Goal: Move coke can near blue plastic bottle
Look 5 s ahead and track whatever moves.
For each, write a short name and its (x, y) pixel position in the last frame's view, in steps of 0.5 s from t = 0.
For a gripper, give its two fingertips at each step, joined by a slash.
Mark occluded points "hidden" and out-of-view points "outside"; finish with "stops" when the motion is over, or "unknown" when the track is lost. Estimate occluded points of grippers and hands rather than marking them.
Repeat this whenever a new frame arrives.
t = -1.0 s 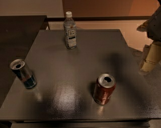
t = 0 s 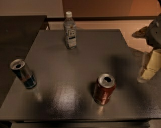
red Coca-Cola can: (104, 89) (104, 89) (104, 89) (104, 89) (104, 89) (104, 88) (102, 83) (98, 72) (94, 61) (90, 54) (86, 48)
robot gripper: (132, 35)/(140, 81) (119, 45)/(133, 93) (106, 54)/(124, 105) (98, 60)/(117, 110) (95, 66)/(111, 110) (94, 74)/(103, 97) (94, 71)/(100, 90) (90, 60)/(94, 76) (87, 49)/(88, 63) (83, 43)/(84, 55) (80, 39)/(80, 47)

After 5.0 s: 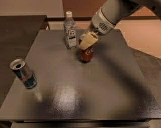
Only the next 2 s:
red Coca-Cola can: (86, 48) (83, 45) (82, 44) (83, 43) (83, 42)
robot gripper: (80, 39)/(80, 47) (77, 36)/(77, 44) (77, 35)/(76, 43) stops

